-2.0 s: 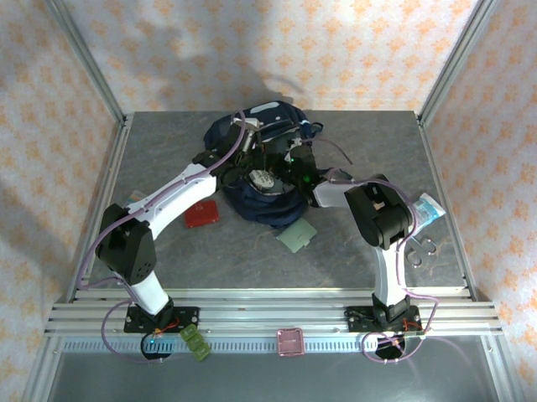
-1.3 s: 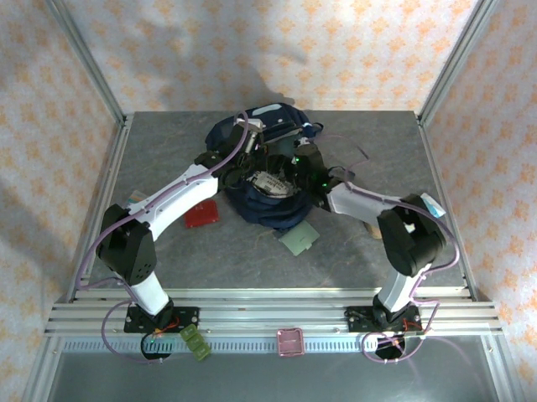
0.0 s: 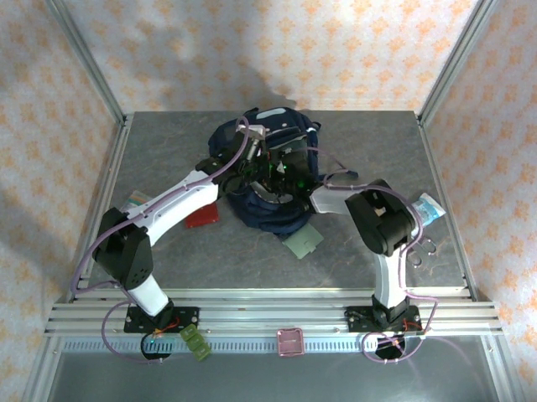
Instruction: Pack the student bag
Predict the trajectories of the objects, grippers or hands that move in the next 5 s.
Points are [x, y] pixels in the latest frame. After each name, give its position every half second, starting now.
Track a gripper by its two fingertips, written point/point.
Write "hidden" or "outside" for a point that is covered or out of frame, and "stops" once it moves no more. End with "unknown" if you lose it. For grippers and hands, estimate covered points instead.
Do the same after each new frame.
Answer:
tan case: [373, 215] [373, 215] [373, 215] [371, 215] [364, 214] [346, 182] [310, 173] [274, 163] [274, 168] [272, 157] [266, 154]
right gripper: [260, 173]/[263, 182] [275, 171]/[274, 180] [356, 197]/[371, 212] [355, 203]/[372, 218] [346, 216]/[361, 225] [332, 195]/[345, 203] [299, 183]/[310, 191] [265, 171]/[276, 178] [286, 183]/[284, 198] [273, 169]/[274, 180] [284, 172]/[283, 184]

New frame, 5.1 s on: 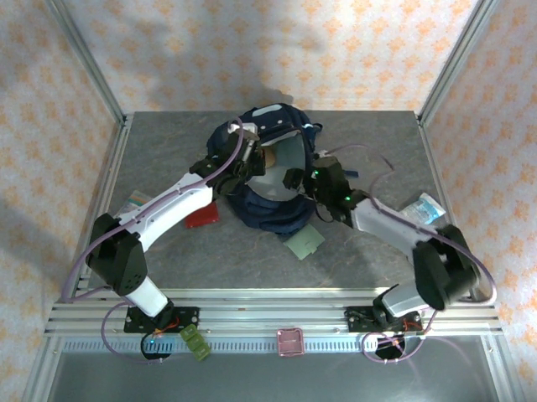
navy backpack: [264, 167] [250, 163] [240, 159] [243, 157] [243, 157] [243, 157] [244, 156] [245, 156] [247, 157] stops
left gripper: [263, 160]/[263, 163] [265, 157]/[265, 160] [274, 151]/[274, 155] [257, 160]/[262, 175] [238, 163]/[246, 175] [234, 167]/[242, 176] [234, 167]/[241, 176] [234, 166]/[239, 173] [235, 157]/[240, 165] [236, 148]/[242, 156] [237, 149]/[243, 156]
right gripper: [286, 173]/[284, 184] [288, 159]/[287, 167] [293, 152]/[293, 157] [307, 168]/[304, 178] [292, 173]/[289, 185] [287, 176]/[285, 188] [278, 180]/[275, 191] [262, 184]/[260, 195] [265, 185]/[264, 194] [268, 186]/[268, 194] [268, 186]/[269, 194]

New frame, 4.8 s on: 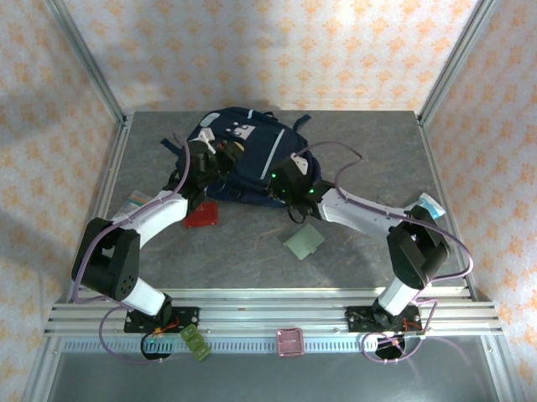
left gripper: [237, 143]/[243, 151] [237, 157]/[243, 164] [237, 166]/[243, 173] [238, 154]/[243, 162] [244, 150]/[251, 158] [249, 160]/[254, 167] [248, 159]/[251, 164] stops
right gripper: [269, 186]/[270, 193] [266, 186]/[267, 194] [262, 187]/[264, 195] [261, 184]/[263, 192] [267, 178]/[269, 186] [273, 182]/[275, 189] [272, 182]/[275, 190] [272, 182]/[274, 190] [269, 180]/[271, 187] [259, 169]/[261, 176] [267, 168]/[269, 174]

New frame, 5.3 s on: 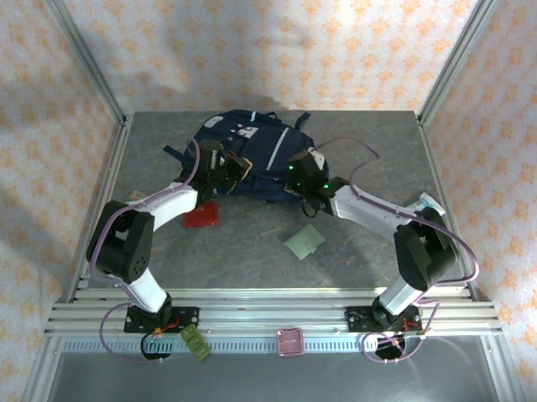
navy backpack: [253, 157] [250, 162] [247, 161] [247, 161] [247, 162] stops
left gripper: [248, 162]/[251, 167] [242, 166]/[244, 171] [240, 165]/[243, 170] [238, 163]/[241, 168] [239, 161]/[246, 171] [242, 162]/[251, 174] [240, 168]/[246, 176] [236, 171]/[240, 177] [234, 167]/[237, 172] [234, 165]/[236, 170] [233, 163]/[236, 168]
right gripper: [286, 174]/[287, 181] [318, 167]/[320, 172] [302, 165]/[302, 172] [285, 164]/[283, 173] [280, 150]/[278, 156] [277, 147]/[275, 153] [275, 155]/[274, 162] [278, 159]/[277, 169] [273, 174]/[274, 187] [262, 187]/[264, 199] [254, 187]/[256, 197]

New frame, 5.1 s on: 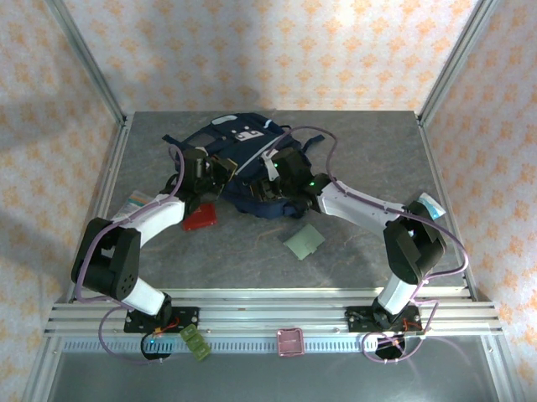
navy backpack: [245, 165] [245, 165] [245, 165] [247, 167] [246, 167] [244, 165] [244, 163] [245, 163] [250, 165] [264, 168] [264, 164]
left gripper: [233, 162]/[236, 168] [232, 162]/[235, 167] [233, 162]/[236, 168] [237, 160]/[242, 170] [239, 165]/[245, 176] [241, 172]/[246, 183] [241, 175]/[245, 183] [241, 176]/[244, 182] [242, 174]/[245, 180] [249, 171]/[252, 178] [242, 168]/[247, 178]
right gripper: [252, 187]/[254, 196] [254, 188]/[257, 196] [258, 187]/[261, 196] [254, 191]/[257, 199] [250, 193]/[252, 201] [248, 195]/[249, 203] [252, 197]/[254, 205] [279, 190]/[280, 198] [302, 177]/[303, 183] [310, 185]/[311, 191] [286, 187]/[287, 194]

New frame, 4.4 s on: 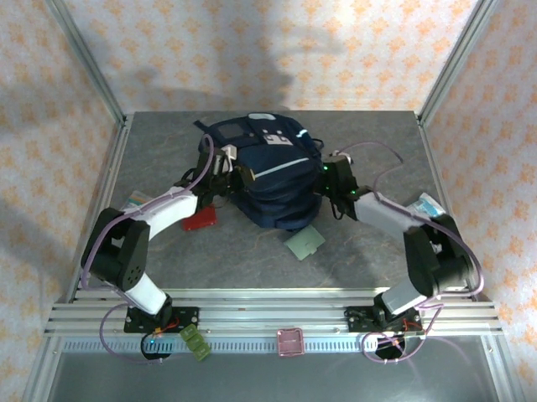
navy backpack: [263, 168] [264, 165] [265, 162] [265, 161] [267, 158] [265, 159] [262, 158] [260, 156] [259, 156] stops
red wallet: [198, 216] [198, 216] [198, 216] [198, 216] [198, 216] [198, 216] [195, 216] [190, 216] stops
left gripper: [251, 172]/[253, 178] [243, 169]/[248, 178] [236, 166]/[243, 178] [255, 168]/[263, 178] [248, 177]/[252, 183] [244, 178]/[248, 184] [233, 170]/[237, 177] [225, 166]/[228, 172] stops
right gripper: [315, 184]/[315, 190] [291, 187]/[292, 193] [267, 189]/[268, 197] [266, 188]/[267, 196] [289, 186]/[290, 193] [309, 165]/[310, 171] [299, 166]/[298, 177] [271, 180]/[271, 189] [274, 178]/[275, 186] [287, 169]/[288, 177] [300, 159]/[300, 166]

